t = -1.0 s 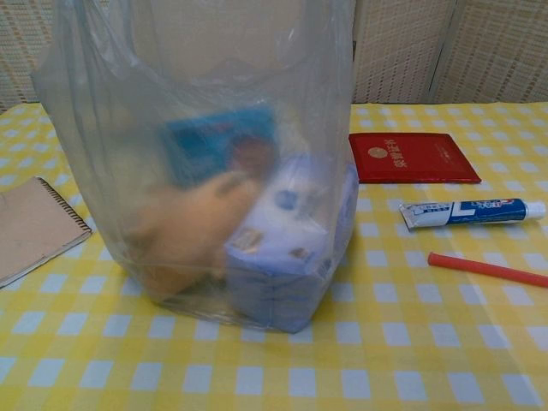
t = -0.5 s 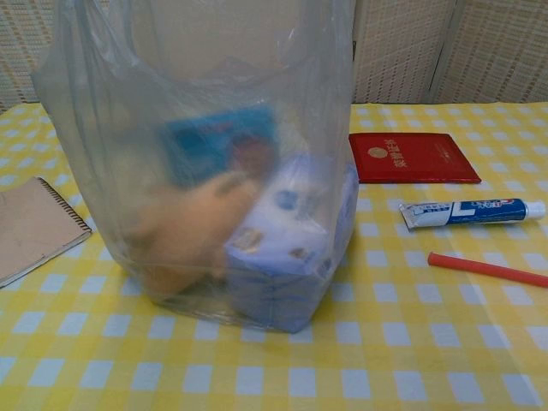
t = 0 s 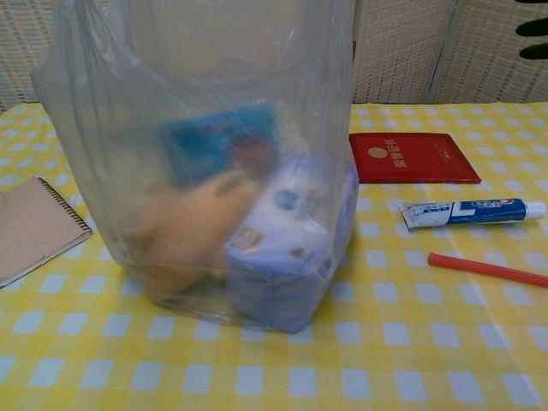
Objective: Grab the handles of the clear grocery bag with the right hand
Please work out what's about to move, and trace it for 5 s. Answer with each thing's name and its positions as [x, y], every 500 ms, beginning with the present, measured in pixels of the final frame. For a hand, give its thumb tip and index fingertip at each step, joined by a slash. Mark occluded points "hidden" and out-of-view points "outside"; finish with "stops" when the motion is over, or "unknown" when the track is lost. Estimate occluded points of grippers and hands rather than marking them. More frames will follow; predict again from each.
clear plastic bag of groceries: [205, 154] [205, 154] [205, 154] [207, 154] [210, 156] [218, 165] [225, 171] [230, 174] [233, 176] [232, 174] [233, 170]
black five-fingered robot hand: [546, 17]/[524, 0] [447, 0]/[401, 0] [383, 0]/[340, 0] [339, 0]/[291, 0] [312, 0]/[260, 0] [259, 4]/[208, 0] [239, 27]/[198, 0] [261, 38]/[222, 0] [275, 55]/[234, 4] [294, 41]/[249, 1] [321, 59]/[268, 4]

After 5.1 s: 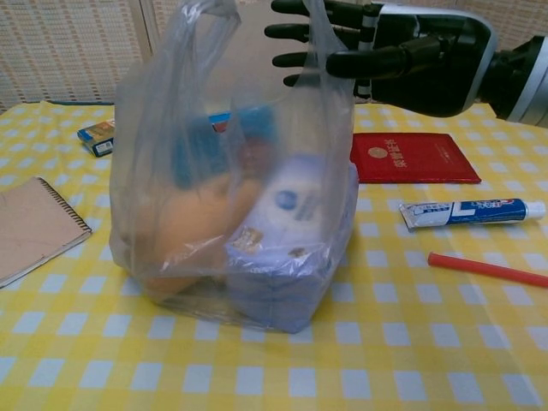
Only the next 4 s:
clear plastic bag of groceries: [234, 170] [232, 171] [234, 180] [230, 181] [225, 178] [222, 173] [220, 170] [226, 169] [229, 137]
black five-fingered robot hand: [326, 64]/[271, 5] [311, 89]/[253, 26] [256, 104]/[218, 41] [181, 64]/[147, 11] [128, 25]/[95, 9] [113, 5]/[79, 2] [120, 0]/[81, 0] [158, 0]/[146, 0] outside

